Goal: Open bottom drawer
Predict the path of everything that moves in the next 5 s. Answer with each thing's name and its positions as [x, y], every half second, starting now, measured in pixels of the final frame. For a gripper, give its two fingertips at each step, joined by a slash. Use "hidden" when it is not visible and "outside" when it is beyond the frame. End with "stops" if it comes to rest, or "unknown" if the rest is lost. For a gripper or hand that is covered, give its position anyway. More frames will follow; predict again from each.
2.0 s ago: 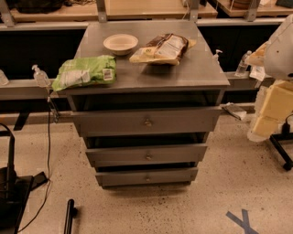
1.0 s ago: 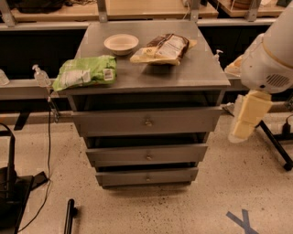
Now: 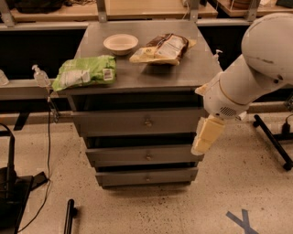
robot gripper with yellow fingers: [195, 91]/[195, 153] [180, 116]/[177, 172] [164, 163]/[156, 213] [166, 167]/[156, 212] [171, 166]/[162, 210] [175, 169]/[168, 210] [173, 177]/[169, 214] [172, 174]/[166, 210] [171, 171]/[163, 206] [167, 170]/[161, 205] [165, 170]/[160, 204]

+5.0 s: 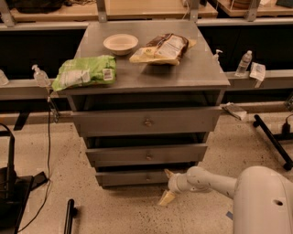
robot gripper with yellow fingers: [165, 170]/[160, 204] [167, 166]/[160, 202] [169, 163]/[162, 197] [171, 162]/[162, 193] [171, 161]/[161, 190] [168, 162]/[158, 190] [164, 166]/[156, 187] [162, 169]/[157, 181] [160, 172]/[158, 180] [159, 174]/[158, 180] [158, 175]/[158, 180]

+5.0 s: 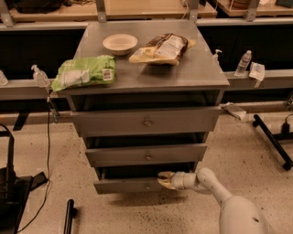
robot gripper with yellow fingers: [158, 175]/[158, 180] [158, 175]/[158, 180] [160, 172]/[157, 187] [163, 168]/[157, 196] [163, 165]/[159, 199] [164, 166]/[161, 199] [166, 168]/[163, 198] [165, 172]/[164, 192] [164, 176]/[164, 186] [162, 180]/[163, 188] [161, 185]/[162, 191]

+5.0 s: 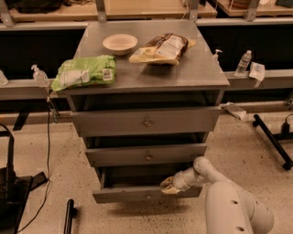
gray wooden drawer with knob: [147, 184] [148, 185] [148, 186] [148, 186] [148, 186] [148, 186] [148, 186] [148, 187] [148, 190] stops
robot gripper with yellow fingers: [161, 185]/[162, 191] [161, 186]/[162, 192] [161, 187]/[162, 193] [160, 187]/[162, 199] [160, 182]/[165, 207] [161, 179]/[167, 212] [163, 181]/[165, 213] [161, 189]/[163, 206] [162, 196]/[163, 206] stops

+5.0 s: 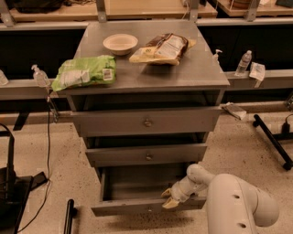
robot gripper with yellow fingers: [162, 196]/[163, 207] [161, 196]/[162, 207] [161, 196]/[162, 207] [160, 194]/[165, 218] [162, 190]/[168, 223] [164, 187]/[170, 222] [165, 181]/[172, 218] [165, 182]/[170, 204] [167, 185]/[170, 195] [170, 189]/[171, 192] [172, 191]/[173, 194]

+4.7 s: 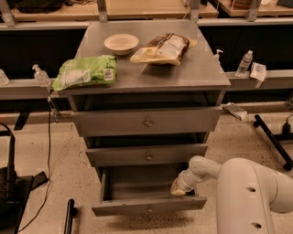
robot gripper with yellow fingers: [171, 190]/[172, 193] [172, 191]/[173, 195] [172, 192]/[173, 195] [172, 193]/[173, 196] [172, 194]/[173, 198] [172, 194]/[173, 198] [171, 195]/[172, 199] [170, 196]/[171, 199] [169, 196]/[170, 199] [170, 184]/[170, 205] [170, 184]/[170, 206]

